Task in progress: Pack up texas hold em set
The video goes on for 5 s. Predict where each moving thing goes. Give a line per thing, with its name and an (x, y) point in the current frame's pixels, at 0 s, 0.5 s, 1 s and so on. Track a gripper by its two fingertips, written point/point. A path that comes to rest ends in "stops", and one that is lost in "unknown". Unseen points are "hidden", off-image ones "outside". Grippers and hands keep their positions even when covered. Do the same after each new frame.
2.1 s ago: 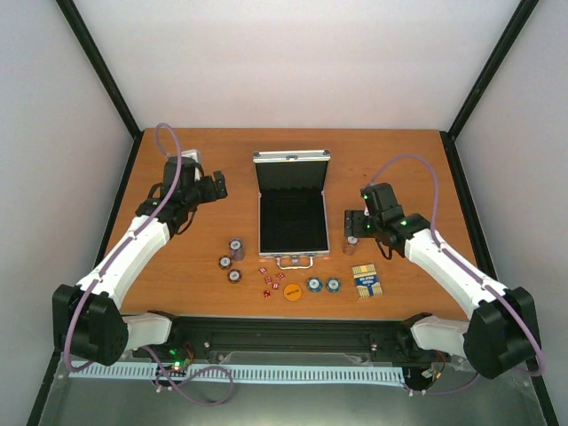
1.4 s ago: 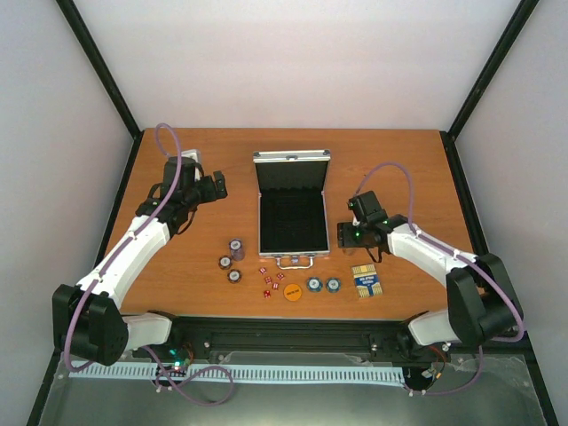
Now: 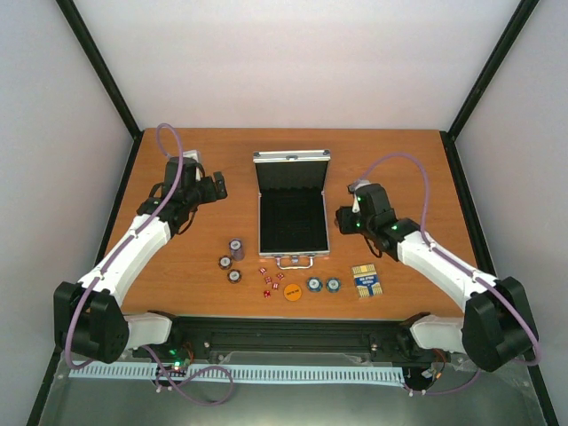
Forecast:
orange chip stack: (339, 222) (319, 217) hidden hidden hidden hidden hidden (314, 211) stops
robot's right gripper: (338, 213)/(350, 212) (317, 210)/(328, 207) (312, 205)/(324, 201) (309, 203)/(321, 199) (306, 201)/(318, 198) (298, 199)/(327, 194) (304, 204)/(335, 198) (312, 222)/(342, 217) (315, 229)/(345, 224) (316, 225)/(346, 222) (319, 223)/(350, 221)

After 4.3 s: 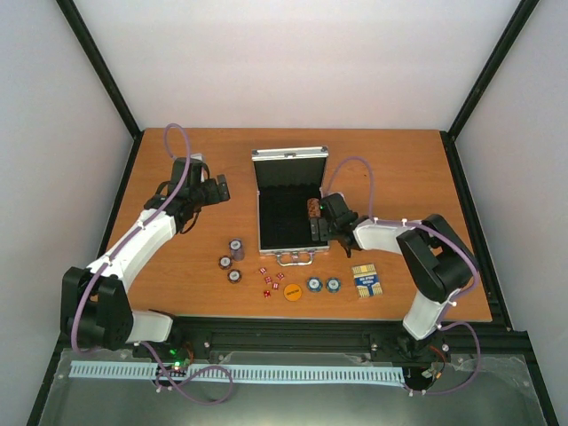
robot's right gripper: (315, 225)/(345, 222) (318, 225)/(348, 223) (317, 230)/(348, 225) (318, 274)/(343, 266) (322, 287)/(346, 280) (324, 290)/(347, 282) (324, 289)/(346, 282) (324, 287)/(343, 281) (320, 290)/(340, 282) stops

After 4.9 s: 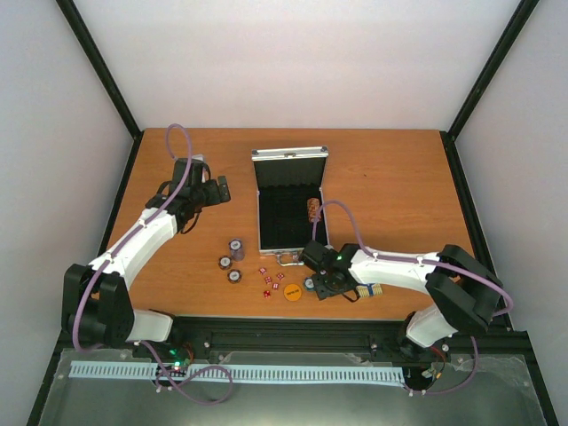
robot's left gripper: (196, 190)/(227, 185) (196, 190)/(227, 185) (196, 190)/(227, 185) (198, 191)/(228, 186) (233, 203)/(259, 206) (248, 210)/(269, 223) (277, 214)/(296, 234) (275, 201)/(299, 217) (279, 191)/(304, 205) (283, 188)/(308, 202) (283, 186)/(307, 197)
robot's right gripper: (321, 290)/(338, 284) (322, 289)/(337, 285) (324, 285)/(338, 282) (333, 275)/(347, 272) (320, 235)/(334, 235) (310, 204)/(323, 207) (297, 194)/(309, 198) (292, 193)/(304, 197) stops

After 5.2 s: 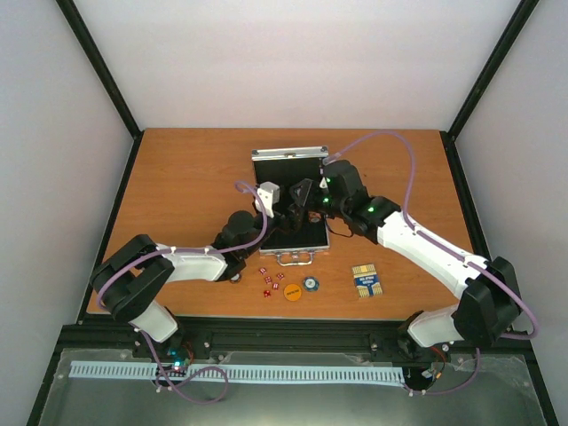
blue-green chip stack: hidden hidden hidden hidden hidden (295, 188) (287, 186) (278, 197) (278, 192) (273, 207) (269, 208)
robot's left gripper: (283, 186)/(306, 196) (282, 183)/(310, 195) (286, 183)/(308, 193) (301, 188)/(304, 190) (301, 192)/(304, 194) (296, 189)/(299, 192) (289, 186)/(292, 189) (278, 199)/(282, 201) (275, 193)/(278, 195) (268, 208)/(270, 211) (263, 213)/(265, 216)
robot's right gripper: (291, 190)/(302, 194) (295, 190)/(306, 194) (295, 189)/(306, 193) (294, 188)/(304, 192) (294, 192)/(305, 196) (288, 193)/(312, 200) (290, 192)/(317, 198) (314, 188)/(345, 195) (335, 212)/(369, 218) (339, 225)/(373, 229) (338, 227)/(372, 231)

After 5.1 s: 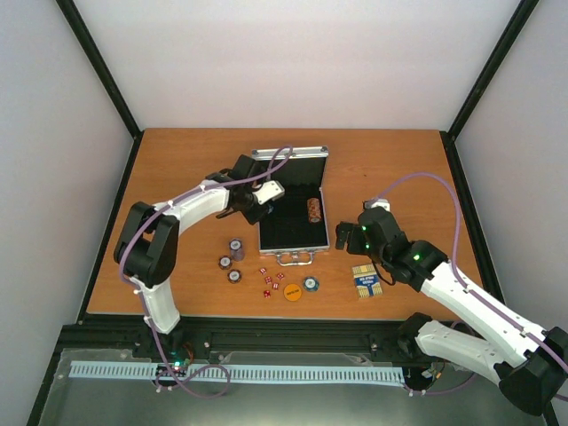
robot's left gripper: (263, 211)/(265, 213) (263, 210)/(265, 213) (265, 209)/(267, 212) (263, 204)/(265, 208) (259, 196)/(268, 211) (249, 190)/(265, 213) (247, 174)/(265, 197) (248, 175)/(266, 198) (248, 177)/(267, 200) (252, 189)/(271, 211) (253, 190)/(276, 208)
robot's right gripper: (338, 227)/(372, 231) (338, 228)/(371, 232) (338, 232)/(371, 236) (338, 236)/(371, 240) (337, 237)/(370, 241) (337, 241)/(370, 244) (336, 241)/(369, 244) (336, 241)/(368, 245) (335, 243)/(367, 247) (334, 245)/(366, 248) (329, 252)/(361, 251)

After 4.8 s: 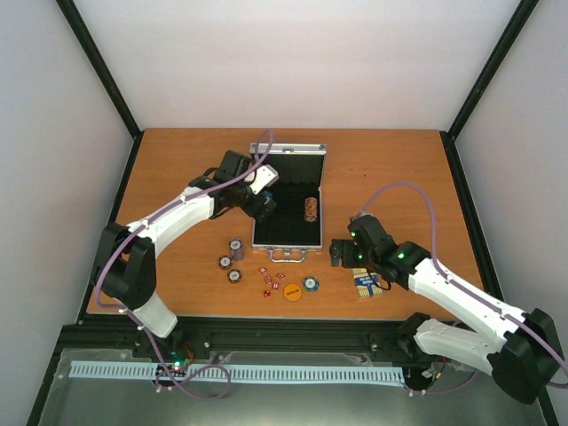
robot's right gripper: (331, 249)/(364, 249) (315, 261)/(346, 255) (301, 282)/(331, 272) (300, 282)/(327, 272) (301, 285)/(327, 275) (299, 285)/(324, 275) (300, 285)/(324, 276) (301, 286)/(322, 279) stops

